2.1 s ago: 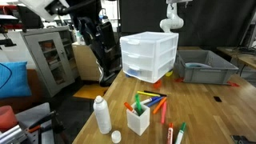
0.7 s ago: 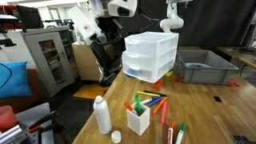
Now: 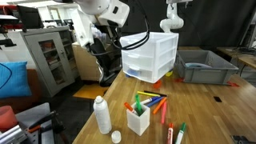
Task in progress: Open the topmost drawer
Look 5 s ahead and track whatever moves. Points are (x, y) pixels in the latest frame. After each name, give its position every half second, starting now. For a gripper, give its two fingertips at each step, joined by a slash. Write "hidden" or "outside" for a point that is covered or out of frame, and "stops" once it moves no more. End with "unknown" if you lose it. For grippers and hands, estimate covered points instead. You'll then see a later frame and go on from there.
gripper: (120, 48)/(114, 33) (121, 47)/(114, 32) (123, 48)/(120, 32) (123, 47)/(120, 31) (124, 48)/(121, 31) (131, 51)/(130, 36) (152, 49)/(150, 32) (132, 52)/(131, 37) (134, 53)/(133, 37) (128, 55)/(127, 40) (129, 52)/(127, 40)

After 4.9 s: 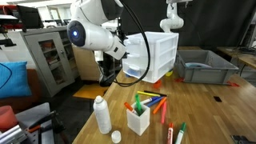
translucent plastic top drawer: (148, 44) (149, 44) (150, 44) (150, 44) (149, 44) (149, 44) (148, 44) (147, 44) (144, 44) (142, 45) (141, 45)
gripper: (128, 53)/(126, 40) (133, 49)/(132, 38) (135, 45)/(134, 41) (136, 45)/(135, 41) (133, 45)/(132, 41) (134, 45)/(133, 41) (132, 46)/(132, 42) (129, 47)/(128, 43) (121, 50)/(120, 46) (119, 49)/(119, 45) (119, 48)/(118, 44)

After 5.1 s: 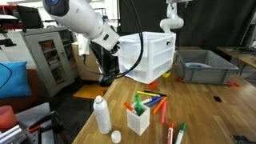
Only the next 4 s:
translucent plastic top drawer: (141, 45) (139, 46) (136, 46) (134, 47) (132, 48) (129, 48) stops
gripper: (118, 48)/(118, 44) (117, 49)/(117, 45) (114, 49)/(114, 45) (111, 50)/(111, 46) (110, 55)/(110, 43) (103, 49)/(102, 32) (94, 45)/(95, 28) (87, 51)/(89, 35) (87, 51)/(89, 35)

